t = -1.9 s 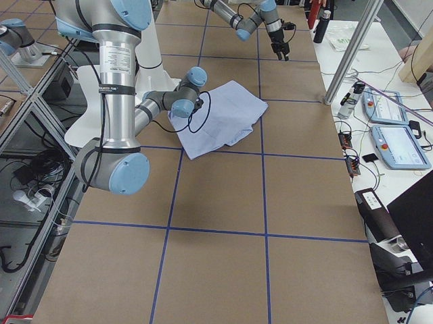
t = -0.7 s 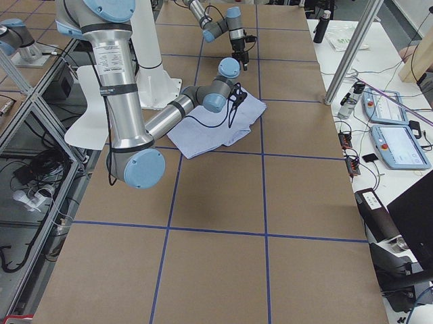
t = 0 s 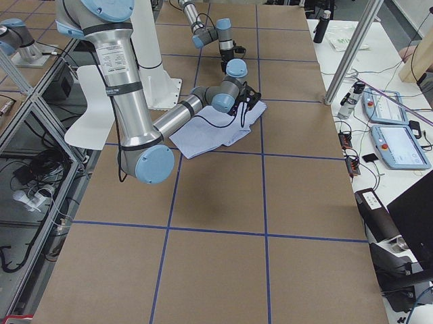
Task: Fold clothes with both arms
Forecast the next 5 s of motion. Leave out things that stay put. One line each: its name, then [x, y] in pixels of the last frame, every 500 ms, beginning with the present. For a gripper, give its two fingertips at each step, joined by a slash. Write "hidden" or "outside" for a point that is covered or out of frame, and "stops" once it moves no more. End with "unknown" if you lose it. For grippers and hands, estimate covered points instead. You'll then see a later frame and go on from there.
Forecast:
light blue shirt: [218, 118] [218, 118] [220, 117] [226, 113] [232, 109] [241, 104] [252, 99] stops
robot's left gripper: [228, 81]/[234, 82] [228, 81]/[233, 83] [229, 83]/[233, 85] [231, 84]/[232, 85] [245, 78]/[245, 78] [279, 73]/[279, 73] [290, 74]/[290, 74] [292, 70]/[297, 71] stops
robot's right gripper: [245, 102]/[234, 115] [245, 103]/[235, 115] [245, 103]/[235, 116] [245, 103]/[235, 116] [246, 102]/[235, 115] [244, 102]/[234, 114] [237, 99]/[228, 112] [226, 102]/[217, 114] [218, 108]/[207, 118] [215, 110]/[206, 118] [213, 111]/[207, 115]

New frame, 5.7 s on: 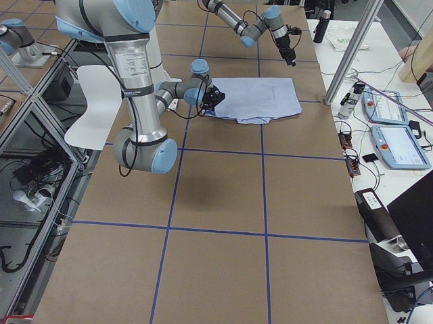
light blue shirt: [252, 99] [252, 99] [252, 99] [252, 99] [252, 99] [252, 99] [253, 98] [254, 98] [258, 98] [266, 98] [273, 98]
robot's left gripper: [290, 66]/[295, 67] [278, 63]/[283, 63] [245, 66]/[251, 66] [224, 72]/[229, 73] [213, 77]/[218, 78] [208, 80]/[213, 81] [207, 82]/[210, 82] [208, 80]/[209, 80] [229, 66]/[229, 66] [255, 60]/[255, 60] [276, 61]/[276, 61]
robot's right gripper: [214, 111]/[213, 111] [213, 109]/[213, 109] [213, 109]/[212, 109] [213, 109]/[212, 109] [213, 108]/[212, 108] [213, 108]/[212, 109] [213, 108]/[212, 108] [213, 106]/[213, 106] [222, 102]/[222, 102] [246, 95]/[246, 96] [274, 94]/[274, 95]

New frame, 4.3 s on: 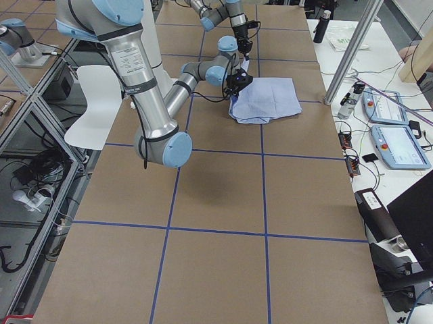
light blue shirt: [264, 98] [270, 98] [277, 98] [280, 99] [283, 100] stops
robot's left gripper: [246, 62]/[246, 62] [269, 60]/[269, 60] [283, 66]/[284, 66] [291, 71]/[291, 71] [294, 72]/[294, 72] [294, 73]/[296, 73] [296, 65]/[303, 65] [290, 46]/[296, 45] [282, 38]/[287, 37] stops
robot's right gripper: [236, 97]/[236, 98] [265, 94]/[265, 94] [281, 97]/[281, 97] [286, 106]/[286, 106] [288, 109]/[287, 109] [292, 110]/[290, 112] [302, 97]/[292, 107] [296, 88]/[287, 99] [291, 86]/[285, 98] [290, 90]/[286, 102] [291, 95]/[287, 106]

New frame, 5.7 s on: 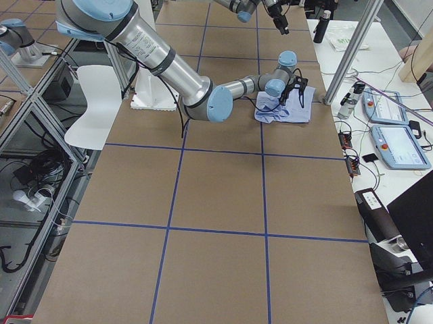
light blue shirt: [284, 101] [284, 101] [285, 102] [290, 105] [294, 109] stops
robot's right gripper: [287, 99]/[284, 106] [284, 102]/[284, 102] [288, 103]/[287, 103] [300, 105]/[300, 105] [308, 116]/[308, 116] [313, 119]/[312, 121] [316, 107]/[314, 118] [304, 104]/[302, 113] [296, 116]/[296, 117] [309, 127]/[309, 127] [318, 128]/[318, 128]

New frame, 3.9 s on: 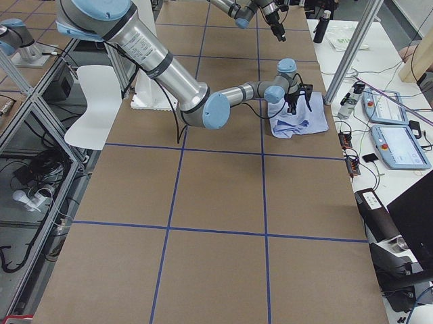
robot's left gripper: [281, 42]/[285, 42] [281, 42]/[284, 42] [280, 42]/[284, 42] [278, 43]/[282, 43] [274, 40]/[276, 40] [264, 29]/[263, 30] [256, 20]/[254, 23] [253, 12]/[249, 17] [252, 3]/[248, 9] outside/[245, 4] outside
robot's right gripper: [295, 113]/[295, 114] [306, 126]/[306, 126] [316, 129]/[316, 129] [320, 127]/[320, 127] [306, 135]/[306, 135] [291, 157]/[291, 157] [264, 186]/[264, 186] [248, 188]/[251, 205] [245, 180]/[249, 201] stops

